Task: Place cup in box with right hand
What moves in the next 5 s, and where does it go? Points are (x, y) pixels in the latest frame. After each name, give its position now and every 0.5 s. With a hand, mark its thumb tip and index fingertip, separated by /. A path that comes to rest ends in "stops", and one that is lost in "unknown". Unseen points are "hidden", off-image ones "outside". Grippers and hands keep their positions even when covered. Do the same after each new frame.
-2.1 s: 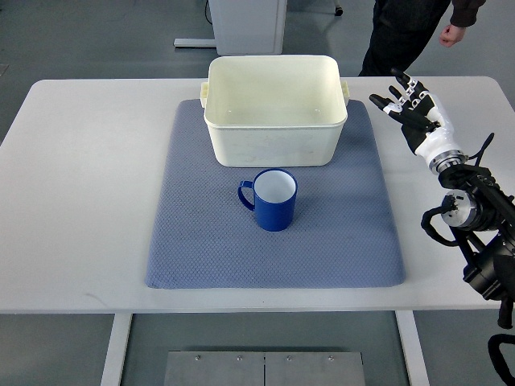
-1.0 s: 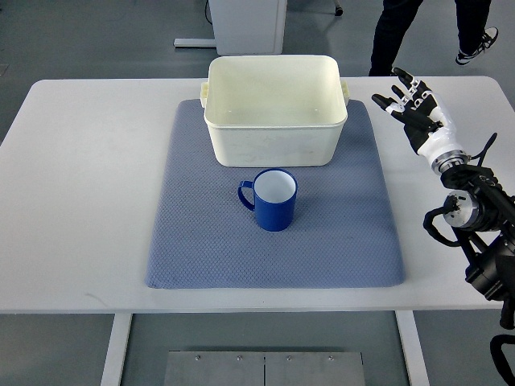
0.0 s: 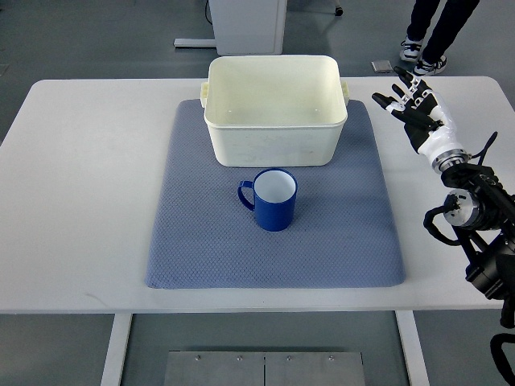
black and white robot hand: (373, 95)/(395, 68) (371, 68)/(394, 36) (336, 49)/(355, 1) (278, 95)/(282, 28) (248, 162)/(242, 97) (252, 172)/(249, 111) (261, 179)/(259, 122) (263, 194)/(261, 140) (265, 203)/(264, 151) (262, 211)/(262, 159) (259, 211)/(261, 160)

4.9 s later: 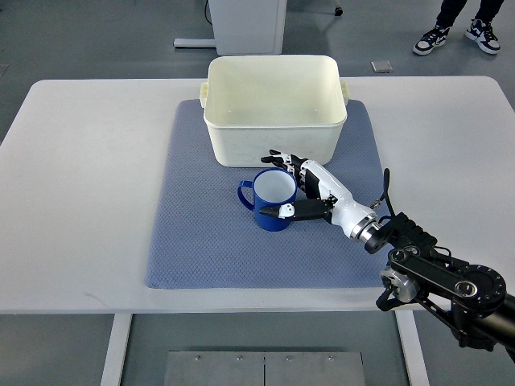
blue mug: (272, 199) (272, 199) (272, 199) (270, 198) (293, 182) (319, 128) (317, 76) (301, 64) (295, 69) (296, 84) (308, 115)
black and white robot hand: (260, 210)/(262, 159) (256, 212)/(258, 164) (255, 212)/(256, 169) (252, 209)/(253, 168) (274, 194)/(273, 150) (299, 141)/(299, 93) (295, 86)/(300, 38) (278, 70)/(287, 27) (271, 75)/(282, 34) (268, 87)/(280, 40) (276, 92)/(290, 40)

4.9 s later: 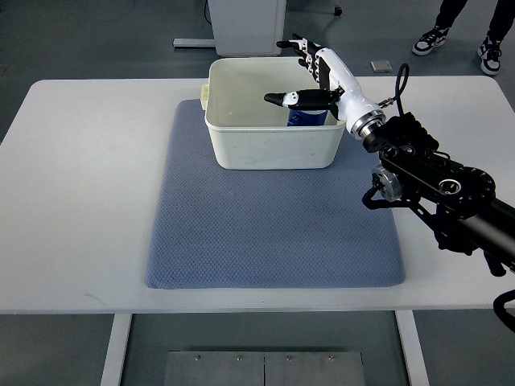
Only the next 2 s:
black and white robot hand: (266, 97)/(278, 44) (314, 73)/(332, 24) (358, 70)/(382, 31) (385, 81)/(412, 53) (387, 86)/(414, 62)

